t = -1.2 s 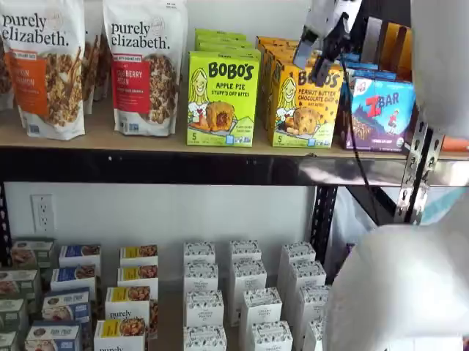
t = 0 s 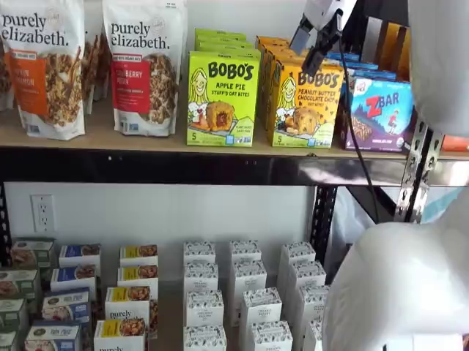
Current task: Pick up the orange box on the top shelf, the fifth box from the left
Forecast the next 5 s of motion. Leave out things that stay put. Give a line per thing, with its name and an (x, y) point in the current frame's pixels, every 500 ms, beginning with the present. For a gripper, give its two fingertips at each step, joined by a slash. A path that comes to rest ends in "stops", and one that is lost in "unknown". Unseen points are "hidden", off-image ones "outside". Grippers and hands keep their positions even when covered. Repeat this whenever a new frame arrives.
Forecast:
robot gripper: (295, 52)/(309, 74) (297, 51)/(309, 75) (299, 54)/(311, 77) (301, 59)/(314, 81) (303, 64)/(316, 85) (303, 66)/(315, 88) (303, 68)/(315, 91) (304, 68)/(316, 93) (304, 70)/(314, 93) stops

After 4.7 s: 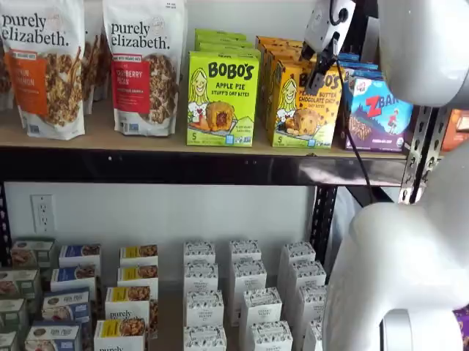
orange Bobo's oat bites box: (306, 104) (306, 104) (306, 104) (306, 104) (306, 104) (308, 103) (313, 101) (318, 99) (325, 97) (333, 96) (342, 97)
robot gripper: (302, 70)/(310, 94) (302, 70)/(310, 94) (303, 70)/(312, 94) (302, 74)/(309, 95) (301, 78)/(306, 95) (302, 79)/(307, 94) (307, 77)/(312, 90) (311, 75)/(317, 87) (320, 72)/(325, 85) (328, 71)/(333, 84) (336, 70)/(344, 85)

